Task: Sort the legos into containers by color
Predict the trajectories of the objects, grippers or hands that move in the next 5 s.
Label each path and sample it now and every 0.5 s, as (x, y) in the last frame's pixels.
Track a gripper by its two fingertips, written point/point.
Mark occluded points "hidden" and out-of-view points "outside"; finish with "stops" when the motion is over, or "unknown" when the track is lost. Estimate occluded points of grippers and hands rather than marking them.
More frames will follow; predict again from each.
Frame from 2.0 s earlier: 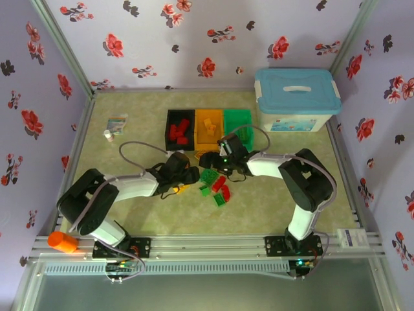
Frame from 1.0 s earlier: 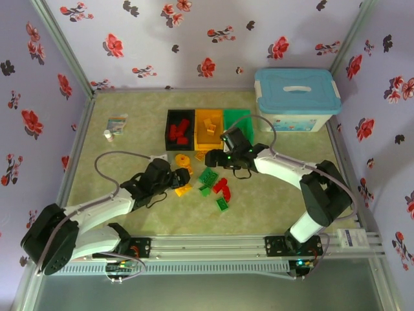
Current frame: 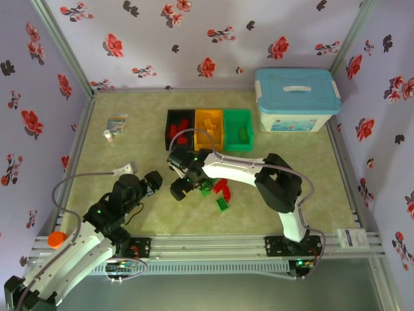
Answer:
yellow rectangular lego brick: (184, 190) (183, 192) (183, 189) (183, 183) hidden (211, 133) (211, 132) (211, 132) hidden hidden hidden
small yellow square lego: hidden hidden hidden hidden (188, 171) hidden (193, 174) (194, 174) hidden (213, 127) (214, 127)
robot's left gripper: (145, 181)/(158, 174) (143, 185)/(156, 177) (142, 185)/(155, 177) (141, 185)/(154, 178) (151, 186)/(165, 180) (169, 174)/(185, 169) (184, 168)/(197, 165) (191, 169)/(198, 169) (198, 152)/(204, 152) (195, 122)/(214, 122) (190, 150)/(204, 151)
robot's right gripper: (179, 194)/(195, 181) (174, 197)/(189, 183) (177, 195)/(188, 185) (180, 169)/(192, 162) (197, 127)/(215, 121) (203, 136)/(224, 128) (220, 149)/(242, 144) (221, 148)/(244, 143) (225, 149)/(247, 145) (231, 147)/(254, 144) (231, 153)/(253, 150)

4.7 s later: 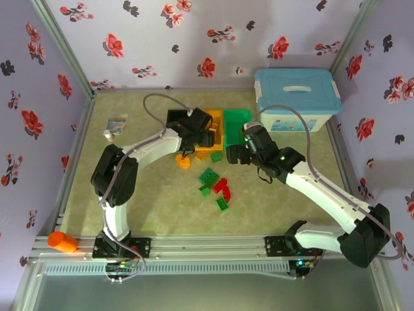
yellow-orange lego brick: (201, 155) hidden hidden hidden hidden hidden hidden hidden (209, 132) stops
robot's left gripper: (192, 138)/(209, 138) (192, 151)/(206, 152) (195, 150)/(208, 152) (197, 151)/(207, 153) (196, 156)/(206, 157) (201, 158)/(207, 159) (201, 155)/(207, 156) (203, 129)/(216, 130) (185, 146)/(202, 148) (158, 165)/(175, 163) (147, 174)/(164, 169)
robot's right gripper: (232, 150)/(256, 147) (230, 153)/(253, 150) (232, 155)/(254, 152) (232, 155)/(254, 152) (232, 156)/(254, 153) (232, 156)/(254, 153) (233, 155)/(255, 152) (236, 156)/(258, 154) (228, 168)/(249, 164) (198, 174)/(218, 166) (197, 184)/(214, 171)

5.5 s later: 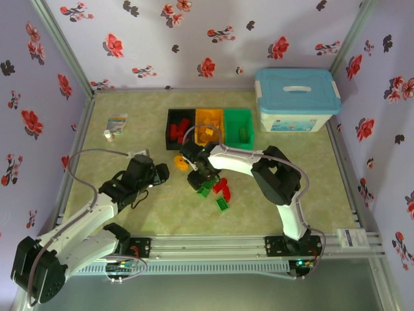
small green square lego: (203, 192) (203, 192) (203, 192) (203, 192) (203, 192) (203, 192) (202, 192) hidden hidden hidden (242, 132)
robot's left gripper: (147, 173)/(164, 168) (147, 174)/(163, 169) (149, 175)/(165, 171) (150, 176)/(167, 172) (178, 169)/(195, 169) (194, 184)/(209, 189) (196, 188)/(207, 192) (199, 190)/(206, 193) (207, 172)/(215, 174) (229, 128)/(237, 129) (226, 116)/(244, 120)
robot's right gripper: (197, 184)/(210, 174) (201, 174)/(212, 165) (229, 126)/(243, 123) (227, 126)/(249, 121) (231, 148)/(254, 145) (235, 153)/(258, 152) (235, 154)/(258, 153) (236, 156)/(259, 155) (246, 150)/(269, 152) (261, 153)/(285, 158) (256, 159)/(278, 162)

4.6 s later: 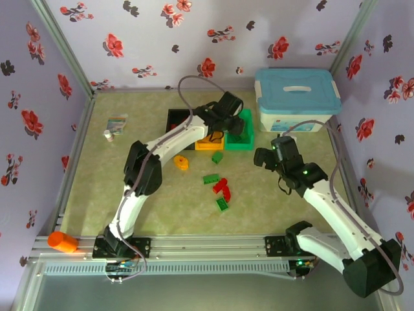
green hollow lego brick: (222, 204) (222, 204) (222, 204) hidden hidden hidden (235, 133) hidden (234, 133) stops
robot's left gripper: (231, 124)/(239, 126) (223, 121)/(242, 126) (197, 137)/(216, 141) (180, 149)/(199, 151) (171, 154)/(190, 156) (174, 168)/(192, 169) (184, 175)/(202, 178) (199, 176)/(213, 179) (205, 175)/(215, 177) (205, 177)/(214, 179) (204, 171)/(215, 173)
robot's right gripper: (261, 153)/(285, 159) (251, 164)/(274, 166) (223, 204)/(241, 196) (224, 208)/(230, 206) (208, 185)/(213, 183) (232, 135)/(237, 134) (230, 128)/(252, 126) (237, 144)/(260, 143) stops

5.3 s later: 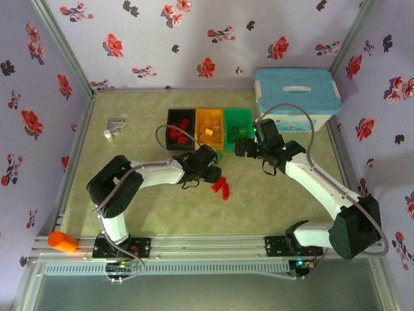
long green lego brick: hidden hidden hidden (250, 174) (250, 174) (249, 172) hidden (239, 139) hidden hidden hidden
robot's left gripper: (207, 172)/(217, 174) (213, 166)/(217, 167) (230, 128)/(237, 130) (215, 150)/(225, 152) (207, 155)/(220, 158) (188, 155)/(201, 157) (177, 162)/(190, 163) (166, 169)/(180, 169) (166, 172)/(180, 172) (161, 174)/(176, 173) (160, 174)/(174, 173)
robot's right gripper: (240, 146)/(262, 147) (243, 146)/(265, 147) (262, 146)/(284, 152) (261, 153)/(284, 159) (247, 169)/(267, 171) (243, 173)/(251, 172) (240, 150)/(246, 149) (229, 124)/(248, 122) (219, 153)/(238, 150) (213, 153)/(228, 153) (214, 159)/(222, 159)

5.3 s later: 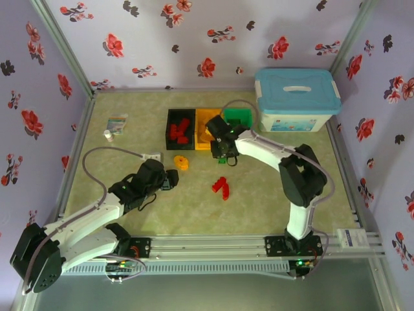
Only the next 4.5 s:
rounded yellow lego: (181, 163) (181, 163) (181, 163) (181, 163) (184, 164) hidden (206, 135) stops
small green lego block: (222, 158) (235, 122) hidden (234, 122) stops
robot's left gripper: (160, 174)/(174, 173) (160, 175)/(177, 174) (166, 169)/(185, 168) (175, 161)/(193, 159) (179, 161)/(189, 160) (197, 134)/(208, 135) (200, 124)/(219, 126) (205, 162)/(220, 167) (209, 178)/(221, 183) (212, 181)/(221, 185)
robot's right gripper: (218, 152)/(225, 152) (229, 113)/(243, 114) (233, 123)/(250, 124) (239, 134)/(256, 135) (241, 137)/(259, 139) (245, 149)/(263, 152) (249, 150)/(267, 153) (247, 153)/(265, 156) stops

